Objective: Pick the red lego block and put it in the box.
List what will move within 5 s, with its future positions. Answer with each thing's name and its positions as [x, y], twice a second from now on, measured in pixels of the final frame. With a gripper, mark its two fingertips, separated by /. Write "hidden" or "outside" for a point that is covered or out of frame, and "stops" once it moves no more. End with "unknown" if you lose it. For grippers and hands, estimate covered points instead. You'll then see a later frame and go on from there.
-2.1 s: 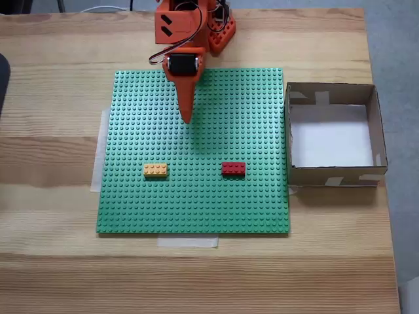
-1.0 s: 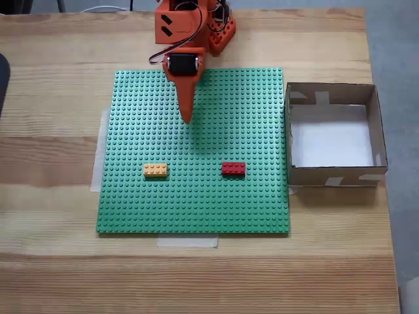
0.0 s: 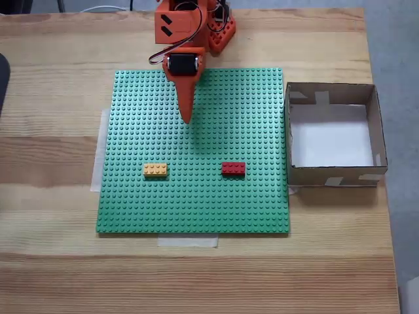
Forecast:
orange robot gripper: [187, 122]/[187, 120] [187, 122]/[187, 120] [187, 122]/[188, 120] [188, 120]/[188, 117] [187, 116]/[187, 113] [194, 118]/[194, 115] [200, 120]/[200, 116] [206, 132]/[205, 126] [211, 152]/[209, 142] [211, 169]/[210, 153] [217, 175]/[215, 155]

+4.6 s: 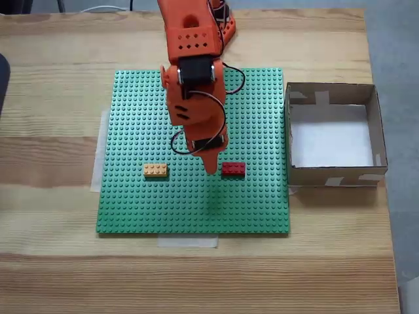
orange robot gripper: [211, 173]/[209, 155] [218, 176]/[216, 156] [222, 178]/[220, 157] [223, 180]/[221, 158] [223, 179]/[220, 158] [225, 178]/[222, 157] [232, 178]/[228, 157] [236, 178]/[232, 157] [237, 178]/[233, 158] [237, 180]/[233, 160] [236, 182]/[233, 162]

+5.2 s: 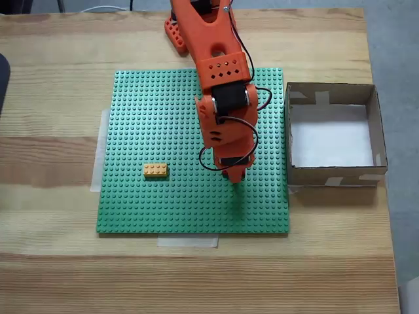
red lego block: [233, 169] [234, 169] [233, 167] [236, 152] [265, 133] [297, 114] [334, 104] [341, 120] [339, 130] [336, 137] [335, 140]
orange robot gripper: [236, 183]/[232, 163] [236, 177]/[233, 164] [234, 175]/[232, 163] [238, 160]/[236, 148] [270, 140]/[265, 129] [304, 119]/[296, 110] [342, 107]/[331, 99] [348, 124]/[338, 115] [346, 134]/[335, 125] [344, 142]/[333, 133] [311, 137]/[303, 129]

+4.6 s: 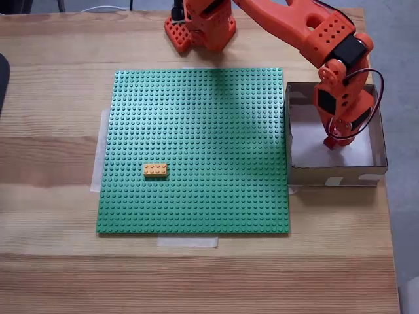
orange robot gripper: [343, 144]/[332, 134] [303, 135]/[296, 127] [264, 126]/[259, 121] [224, 117]/[223, 114] [190, 114]/[191, 111] [187, 112]/[187, 110] [190, 114]/[190, 112] [192, 117]/[192, 115] [193, 120]/[193, 118] stops

